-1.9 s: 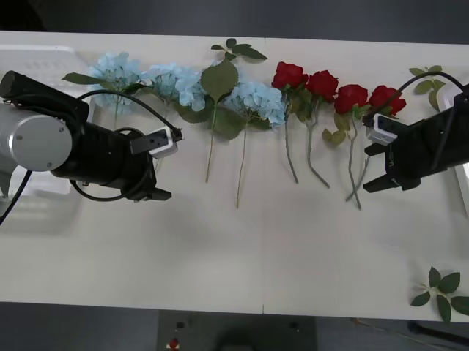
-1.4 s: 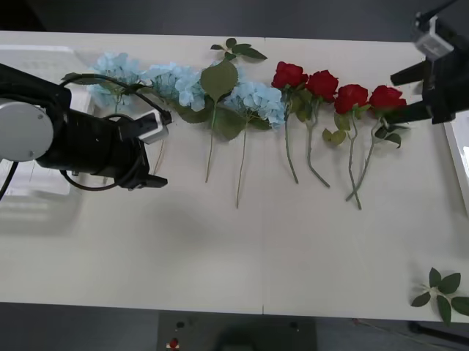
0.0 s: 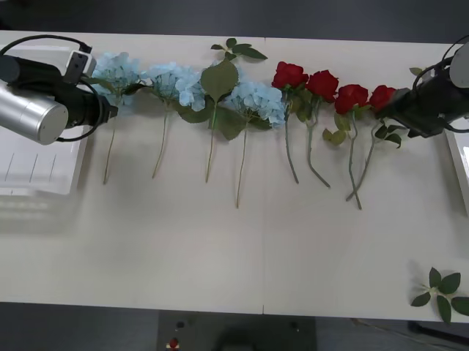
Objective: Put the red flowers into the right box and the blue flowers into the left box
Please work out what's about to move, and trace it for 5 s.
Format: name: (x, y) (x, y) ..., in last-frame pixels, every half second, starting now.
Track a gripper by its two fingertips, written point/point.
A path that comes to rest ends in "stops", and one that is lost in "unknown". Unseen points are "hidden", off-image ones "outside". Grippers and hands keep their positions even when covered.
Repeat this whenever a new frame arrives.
blue hydrangea: (111, 99) (111, 99) (111, 99) (111, 99) (111, 99) (114, 102) (100, 88) (52, 36) (16, 22) (15, 44) (10, 69)
red rose: (380, 129) (380, 129) (383, 130) (385, 130) (428, 91) hidden hidden hidden hidden hidden hidden
red rose: (348, 131) (348, 131) (349, 130) (350, 129) (373, 108) (367, 129) stops
robot's left gripper: (114, 110)/(76, 98) (146, 111)/(111, 100) (142, 109)/(107, 96) (133, 113)/(98, 99) (122, 110)/(118, 109) (121, 113)/(121, 113) (93, 99)/(93, 99) (18, 52)/(17, 52) outside outside outside
robot's right gripper: (380, 117)/(408, 134) (359, 140)/(387, 153) (360, 146)/(382, 154) (377, 150)/(377, 150) (428, 115)/(429, 115) outside outside outside outside (466, 88)/outside (416, 123)/(435, 107)

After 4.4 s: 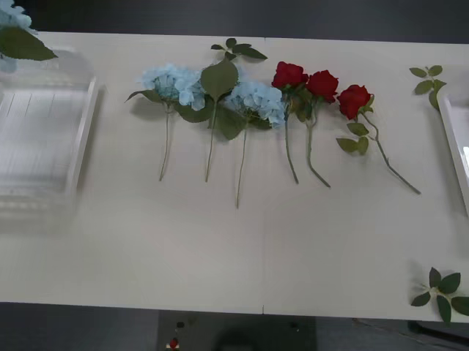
blue hydrangea: (16, 39) (11, 64) (10, 86) (26, 98) (33, 102) stops
red rose: (367, 129) (367, 129) (367, 129) (367, 129) (374, 120) (387, 104) (399, 89) (468, 48) hidden hidden hidden
robot's left gripper: outside outside outside outside (9, 93)/outside outside (58, 97)/(11, 89) (159, 92)/(121, 86) (162, 108)/(126, 100) (174, 110)/(139, 101) (187, 131)/(154, 121)
robot's right gripper: outside (429, 115)/(447, 97) (398, 138)/(419, 129) (367, 154)/(387, 146) (365, 154)/(379, 149) (377, 150)/(377, 150) (410, 116)/(410, 116) outside outside outside outside

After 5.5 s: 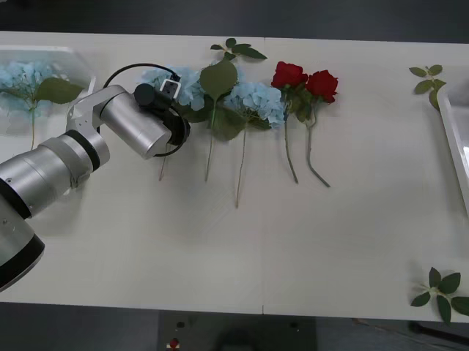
blue hydrangea: (169, 105) (171, 107) (173, 108) (162, 101) (146, 81) (103, 68) (52, 59) (10, 54) (5, 69) (8, 77) (9, 87)
blue hydrangea: (209, 102) (212, 103) (214, 103) (212, 105) (215, 103) (208, 103) (199, 103) (191, 103) stops
red rose: (316, 114) (316, 114) (316, 114) (316, 114) (316, 114) (319, 114) (322, 115) (329, 113) (361, 95) (410, 47) hidden
robot's left gripper: (187, 131)/(160, 123) (173, 127)/(173, 127) (169, 127)/(169, 127) (151, 118)/(150, 117) (131, 98)/(131, 98) (83, 69)/(82, 69) (24, 52)/(23, 52) outside outside outside outside
robot's right gripper: outside (450, 93)/outside (370, 95)/(396, 103) (337, 121)/(363, 125) (312, 134)/(337, 137) (298, 136)/(321, 141) (315, 135)/(323, 136) (324, 137)/(324, 137) (356, 119)/(357, 119) (431, 58)/(431, 58) outside

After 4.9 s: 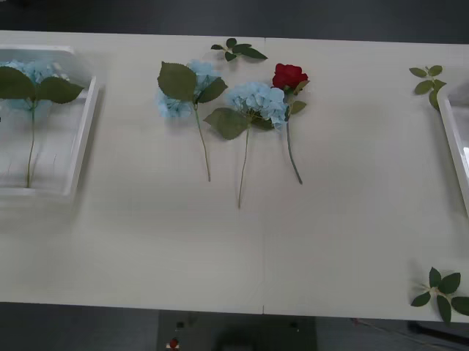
blue hydrangea: (9, 86) (9, 94) (9, 103) stops
robot's left gripper: outside outside outside outside outside (100, 112)/(66, 116) (162, 126)/(130, 127) (182, 134)/(152, 137) (190, 114)/(162, 117) (194, 119)/(168, 120) (209, 124)/(184, 126)
robot's right gripper: outside outside outside outside outside outside (444, 93)/outside (369, 100)/(395, 108) (324, 132)/(350, 135) (291, 132)/(315, 136) (278, 128)/(301, 132)

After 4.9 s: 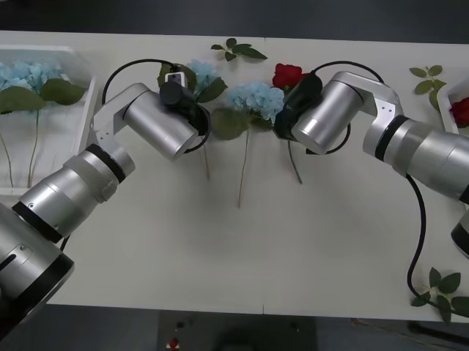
blue hydrangea: (191, 103) (191, 103) (193, 103) (195, 102) (193, 103) (181, 93) (135, 72) (62, 47) (13, 55) (1, 57) (6, 57)
red rose: (290, 107) (290, 107) (313, 97) (336, 88) (391, 58) hidden hidden hidden hidden hidden hidden
robot's left gripper: (205, 121)/(180, 124) (221, 131)/(196, 132) (216, 121)/(191, 120) (204, 120)/(202, 120) (201, 122)/(201, 122) (185, 118)/(185, 118) (142, 100)/(142, 100) (40, 77)/(40, 77) outside outside outside
robot's right gripper: (281, 129)/(304, 134) (279, 129)/(302, 132) (288, 136)/(301, 138) (296, 126)/(297, 127) (391, 85)/(392, 85) outside outside outside outside outside outside

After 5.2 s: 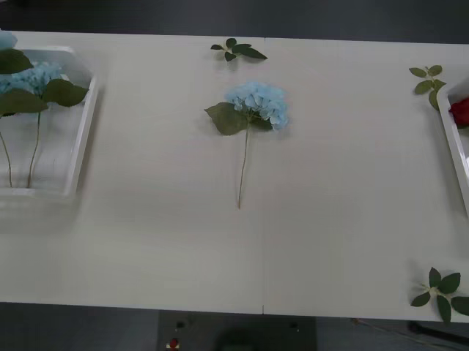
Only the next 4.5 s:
blue hydrangea: (8, 56) (9, 86) (12, 87) stops
robot's left gripper: outside (1, 113)/(1, 113) (16, 114)/outside (24, 127)/outside outside outside (77, 97)/(31, 96) (161, 111)/(118, 104) (216, 119)/(177, 112) (233, 127)/(196, 121)
robot's right gripper: outside (415, 91)/(419, 49) (380, 149)/(382, 109) (381, 164)/(386, 129) (371, 167)/(377, 133) stops

